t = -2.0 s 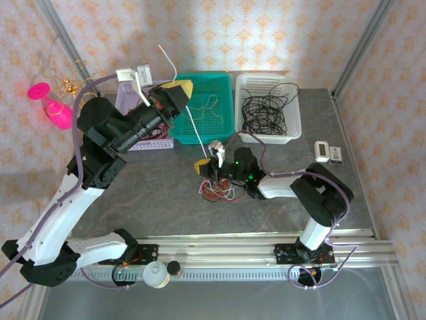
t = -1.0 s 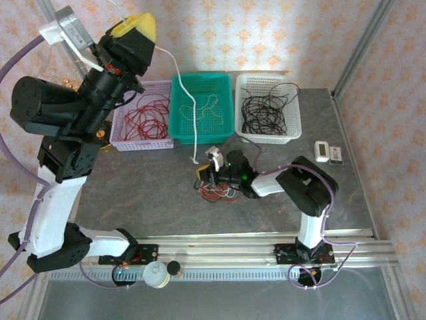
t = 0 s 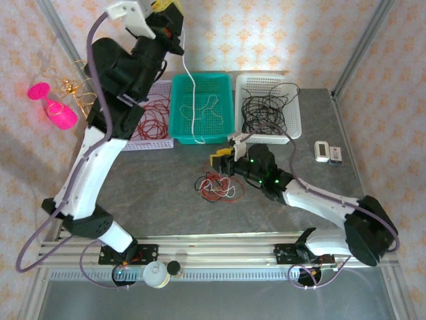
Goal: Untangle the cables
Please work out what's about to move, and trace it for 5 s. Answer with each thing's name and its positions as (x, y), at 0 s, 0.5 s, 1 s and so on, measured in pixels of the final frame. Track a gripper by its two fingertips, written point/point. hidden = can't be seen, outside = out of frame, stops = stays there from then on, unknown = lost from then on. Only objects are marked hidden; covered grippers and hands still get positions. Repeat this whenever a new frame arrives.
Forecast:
long white cable: (192, 80) (188, 78) (198, 97) (202, 116) (199, 120) (196, 121) stops
kinked white cable: (218, 185) (218, 182) (218, 181) (218, 181) (218, 181) (218, 181) (218, 181) (217, 177) (217, 173) stops
robot's left gripper: outside outside (195, 59)/(195, 59) (195, 96)/(199, 95) (187, 107)/(203, 102) (174, 109)/(190, 104) (167, 141)/(181, 138) (190, 143)/(203, 146) (201, 144)/(210, 153) (207, 149)/(214, 157) (205, 143)/(205, 143)
robot's right gripper: (211, 157)/(217, 153) (227, 160)/(236, 157) (233, 163)/(243, 162) (233, 164)/(243, 164) (234, 172)/(245, 172) (228, 179)/(236, 180) (226, 182)/(227, 182) (220, 156)/(220, 155) (215, 153)/(215, 153) (211, 152)/(211, 152) (215, 149)/(216, 148)

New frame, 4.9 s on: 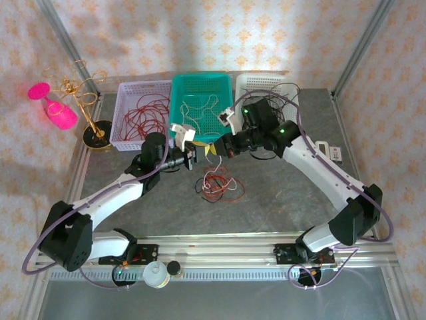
kinked white cable: (216, 171) (213, 169) (208, 133) (183, 103) (192, 108) (200, 112) (200, 115) (200, 117) (200, 122) (200, 125) (200, 125)
robot's left gripper: (209, 146)/(209, 146) (204, 140)/(204, 140) (189, 113)/(189, 113) (169, 84)/(169, 84) (163, 79)/(163, 79) (179, 98)/(179, 98) (182, 109)/(182, 109) (183, 109)/(183, 109) (182, 109)/(182, 109) (182, 109)/(182, 109) (183, 112)/(183, 112)
robot's right gripper: (212, 150)/(212, 150) (207, 144)/(213, 142) (203, 147)/(209, 146) (204, 161)/(207, 161) (207, 160)/(212, 159) (213, 142)/(218, 142) (205, 135)/(208, 136) (201, 133)/(205, 133) (195, 141)/(198, 140) (196, 144)/(198, 144) (198, 140)/(200, 141)

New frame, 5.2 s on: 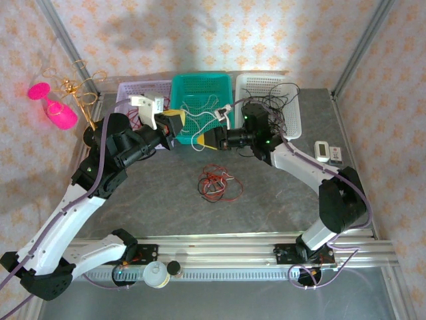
kinked white cable: (200, 125) (199, 125) (198, 125) (211, 124) (233, 123) (224, 89) (215, 90) (205, 104) (207, 114) stops
robot's left gripper: (183, 112)/(183, 112) (183, 112)/(183, 112) (183, 112)/(183, 112) (166, 118)/(166, 118) (161, 127)/(161, 127) (174, 127)/(180, 129) (197, 95)/(214, 102) (204, 83)/(218, 95) (210, 98)/(210, 98) stops
robot's right gripper: (198, 141)/(200, 143) (198, 148)/(200, 149) (199, 146)/(199, 146) (231, 109)/(231, 109) (259, 95)/(259, 95) (257, 60)/(257, 60) (237, 61)/(237, 62) (229, 62)/(229, 62) (220, 66)/(220, 66) (216, 59)/(216, 59) (229, 42)/(230, 44)

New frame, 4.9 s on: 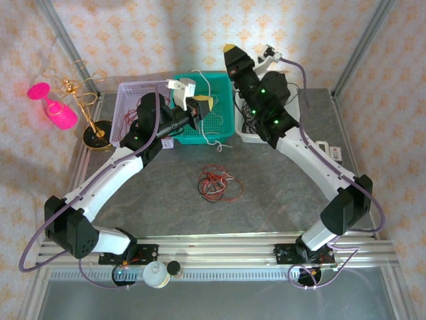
kinked white cable: (206, 113) (203, 96) (203, 74) (208, 107) (210, 115) stops
short white cable: (218, 182) (218, 182) (218, 182) (218, 182) (218, 182) (218, 182) (219, 176) (221, 171) (222, 165) (218, 161) (216, 159)
robot's left gripper: (211, 99)/(211, 99) (204, 70)/(204, 70) (199, 38)/(199, 38) (198, 92)/(205, 91) (183, 105)/(196, 102) (167, 129)/(181, 126) (165, 134)/(180, 132) (166, 134)/(180, 132) (197, 139)/(209, 145) (215, 150)/(223, 159) (218, 149)/(218, 149)
robot's right gripper: (226, 47)/(227, 49) (252, 54)/(256, 60) (251, 106)/(258, 110) (240, 159)/(248, 160) (238, 172)/(245, 175) (233, 173)/(241, 177) (230, 177)/(235, 180) (236, 169)/(236, 169) (232, 144)/(232, 144) (226, 144)/(227, 143) (227, 142)/(228, 141)

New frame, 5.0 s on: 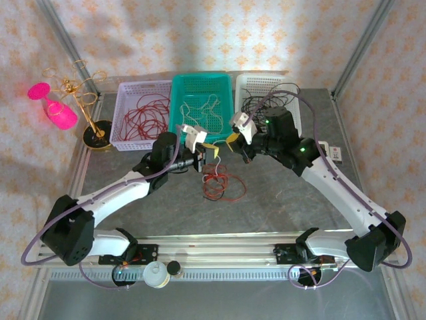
short white cable: (216, 159) (212, 154) (208, 148) (208, 146) (207, 148) (207, 142) (207, 130) (202, 121) (198, 112) (190, 104) (199, 94)
red cable: (221, 183) (221, 183) (220, 182) (220, 182) (219, 182) (217, 181) (214, 180) (209, 181) (205, 181) stops
black cable: (213, 187) (213, 187) (213, 187) (213, 187) (213, 186) (211, 184) (208, 181) (205, 182) (201, 183) stops
robot's left gripper: (218, 149)/(218, 149) (211, 147)/(211, 147) (205, 142)/(205, 142) (204, 139)/(204, 139) (202, 140)/(202, 140) (201, 141)/(201, 141) (201, 123)/(201, 123) (198, 119)/(198, 119) (193, 114)/(193, 114) (180, 84)/(180, 84) (193, 75)/(193, 75)
robot's right gripper: (227, 141)/(228, 141) (223, 140)/(228, 130) (220, 143)/(230, 132) (210, 135)/(217, 131) (220, 130)/(221, 129) (241, 122)/(249, 113) (211, 161)/(217, 150) (195, 158)/(199, 151) (195, 160)/(195, 159) (204, 174)/(208, 169) (216, 162)/(224, 155)

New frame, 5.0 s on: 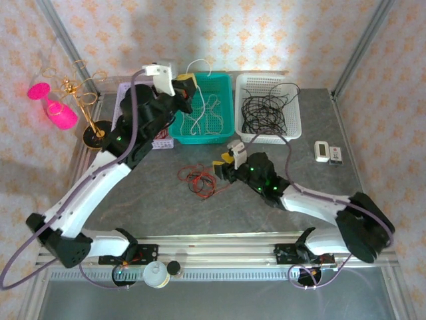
short white cable: (199, 93) (202, 101) (205, 105) (208, 109) stops
robot's left gripper: (192, 75)/(192, 75) (197, 81)/(197, 81) (208, 104)/(211, 103) (197, 104)/(208, 100) (176, 125)/(188, 122) (174, 153)/(186, 152) (175, 156)/(186, 156) (174, 156)/(186, 155) (174, 155)/(186, 155) (174, 156)/(186, 155) (179, 156)/(191, 157)
robot's right gripper: (214, 163)/(222, 156) (236, 162)/(247, 157) (245, 164)/(257, 162) (239, 174)/(251, 171) (233, 176)/(244, 175) (225, 175)/(235, 175) (226, 176)/(233, 176) (227, 176)/(233, 176) (232, 177)/(239, 178) (231, 176)/(234, 177) (236, 171)/(237, 171)

